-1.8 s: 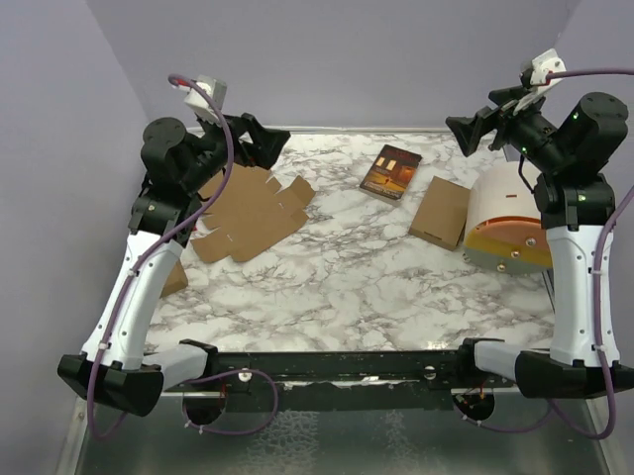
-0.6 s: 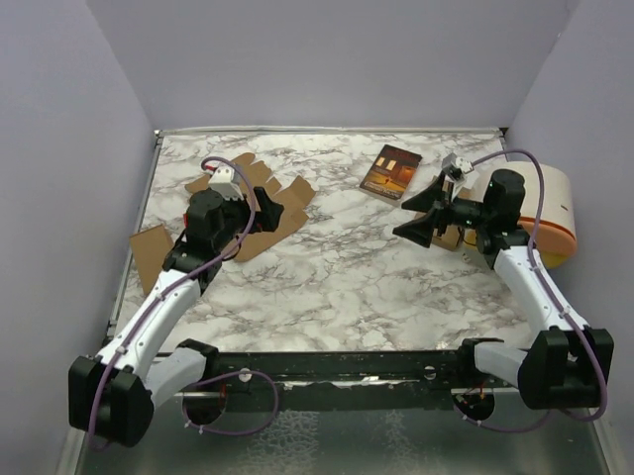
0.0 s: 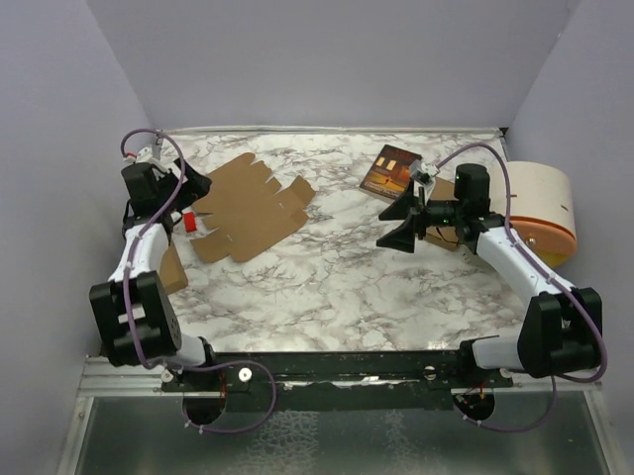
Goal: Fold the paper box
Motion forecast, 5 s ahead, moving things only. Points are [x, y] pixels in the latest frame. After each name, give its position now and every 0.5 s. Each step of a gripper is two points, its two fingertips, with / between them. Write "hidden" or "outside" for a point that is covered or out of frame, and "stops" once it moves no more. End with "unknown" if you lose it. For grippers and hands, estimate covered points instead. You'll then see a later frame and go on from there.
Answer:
brown cardboard box blank: [250, 208] [250, 208] [250, 208] [271, 206] [292, 205] [301, 201] [311, 202] [319, 204] [325, 208] [328, 210] [324, 199]
robot's left gripper: [187, 193]/[208, 180] [179, 203]/[190, 193] [188, 203]/[196, 197] [212, 193]/[212, 193] [247, 172]/[247, 172] [257, 184]/[257, 184] [262, 190]/[262, 190] [264, 194]/[264, 194] [274, 199]/[274, 199] [275, 199]/[275, 199] [273, 194]/[274, 195]
robot's right gripper: [378, 241]/[379, 217] [376, 241]/[380, 219] [375, 242]/[380, 220] [375, 241]/[380, 220] [376, 234]/[383, 214] [385, 228]/[392, 209] [388, 215]/[394, 189] [387, 224]/[393, 199] [386, 229]/[391, 207] [388, 220]/[388, 215] [389, 215]/[389, 213]

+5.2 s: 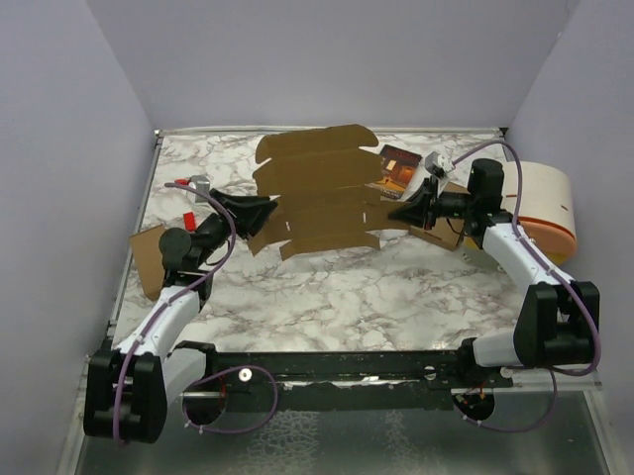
brown cardboard box blank: [321, 192] [334, 176] [337, 176] [325, 188] [322, 189] [323, 195] [326, 219] [328, 213] [333, 219] [337, 220] [339, 216]
robot's left gripper: [269, 196]/[275, 200] [244, 173]/[266, 183] [244, 123]/[261, 139] [268, 117]/[271, 135] [289, 148]/[289, 151] [287, 160]/[287, 160] [283, 193]/[283, 193] [289, 199]/[289, 199] [295, 203]/[295, 203] [293, 199]/[297, 209] [284, 188]/[293, 209]
robot's right gripper: [389, 214]/[390, 213] [391, 216]/[391, 214] [392, 218]/[392, 216] [392, 221]/[392, 219] [392, 222]/[392, 220] [391, 226]/[393, 212] [393, 221]/[394, 193] [378, 203]/[375, 169] [372, 199]/[372, 196] [374, 199]/[374, 198] [378, 199]/[378, 197]

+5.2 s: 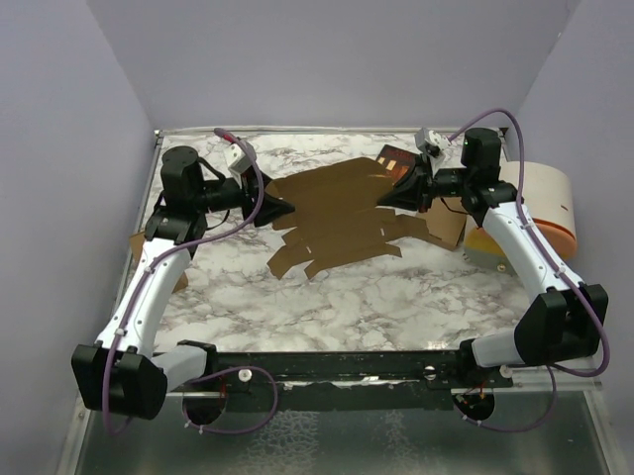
brown cardboard box blank: [340, 215] [340, 217] [336, 215] [325, 208] [309, 208] [297, 215] [295, 222] stops
robot's left gripper: [288, 190]/[294, 206] [294, 200]/[295, 204] [295, 203]/[295, 203] [287, 197]/[287, 197] [271, 193]/[271, 193] [258, 196]/[258, 196] [256, 205]/[256, 205] stops
robot's right gripper: [378, 201]/[378, 199] [378, 202]/[378, 200] [378, 206]/[377, 197] [395, 213]/[398, 185] [391, 235]/[394, 205] [373, 237]/[379, 221] [368, 221]/[371, 219] [354, 229]/[355, 228] [355, 231]/[356, 230] [346, 239]/[347, 238] [339, 245]/[340, 244]

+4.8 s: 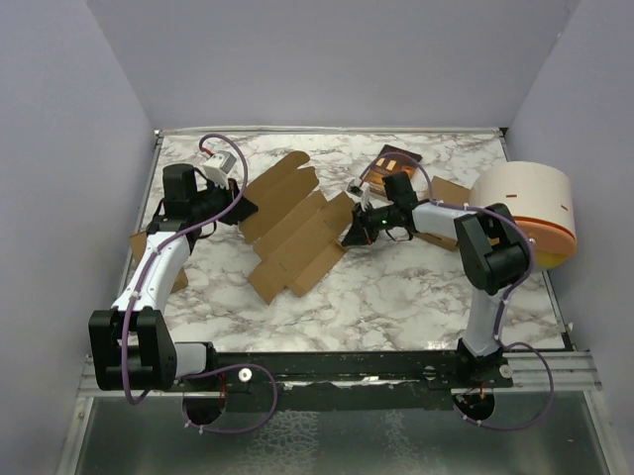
brown cardboard box blank: [295, 227] [295, 228] [298, 229] [314, 236] [324, 240] [324, 240] [325, 240] [321, 239] [319, 238] [323, 242] [324, 242]
robot's left gripper: [257, 207]/[257, 207] [258, 207]/[258, 207] [260, 208]/[260, 208] [277, 213]/[277, 213] [285, 218]/[285, 218] stops
robot's right gripper: [342, 244]/[342, 243] [338, 249]/[339, 248] [338, 245]/[339, 244] [373, 207]/[375, 203] [372, 209]/[373, 208] [361, 217]/[361, 216] [357, 222]/[357, 220] [347, 231]/[347, 230] [343, 231]/[344, 230] [353, 220]/[354, 218] [358, 223]/[359, 218]

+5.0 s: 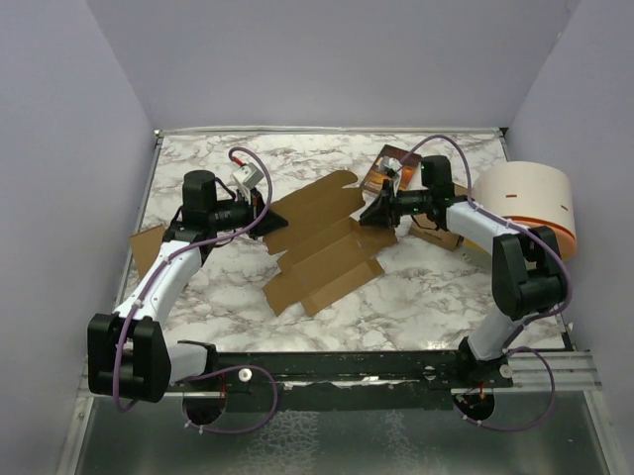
brown cardboard box blank: [324, 242] [328, 242] [334, 240] [336, 240] [337, 241] [337, 243] [329, 242] [321, 238] [311, 228] stops
robot's left gripper: [288, 221]/[288, 221] [290, 221]/[290, 221] [291, 222]/[291, 222] [294, 225]/[294, 225] [295, 226]/[295, 226] [295, 226]/[295, 226] [291, 224]/[291, 224] [286, 218]/[286, 218] [279, 211]/[279, 211] [274, 211]/[274, 211] [279, 213]/[279, 213]
robot's right gripper: [358, 223]/[359, 218] [361, 221]/[361, 217] [366, 223]/[365, 216] [366, 229]/[365, 220] [364, 230]/[363, 227] [364, 231]/[363, 226] [377, 220]/[378, 205] [375, 228]/[375, 211] [343, 245]/[342, 227] [296, 275]/[300, 255] [295, 259]/[304, 245]

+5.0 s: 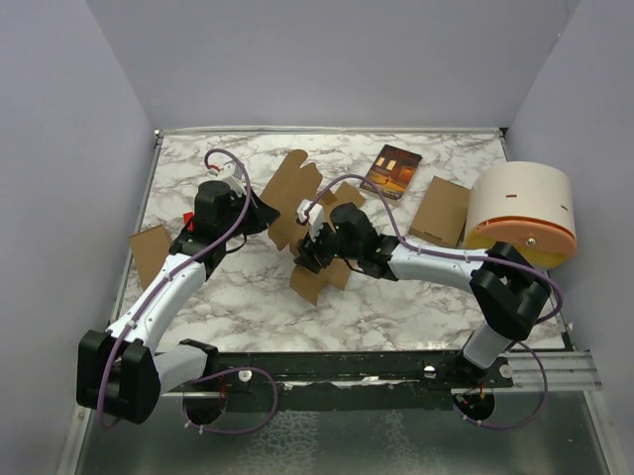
brown cardboard box blank: [311, 224] [311, 225] [311, 227] [314, 229] [316, 218] [314, 192] [323, 193] [330, 202] [339, 211] [340, 217] [343, 224]
robot's left gripper: [279, 213]/[279, 213] [278, 214]/[278, 214] [282, 214]/[282, 214] [286, 217]/[286, 217] [284, 200]/[284, 200] [283, 193]/[283, 193] [289, 195]/[289, 195] [298, 204]/[298, 204] [316, 212]/[316, 212] [318, 217]/[318, 217] [315, 221]/[315, 221]
robot's right gripper: [295, 259]/[303, 245] [301, 248]/[305, 241] [305, 247]/[310, 240] [307, 250]/[313, 242] [345, 232]/[347, 215] [375, 218]/[379, 200] [363, 223]/[365, 221] [345, 223]/[346, 222] [343, 225]/[345, 223] [344, 230]/[346, 228] [346, 235]/[349, 234]

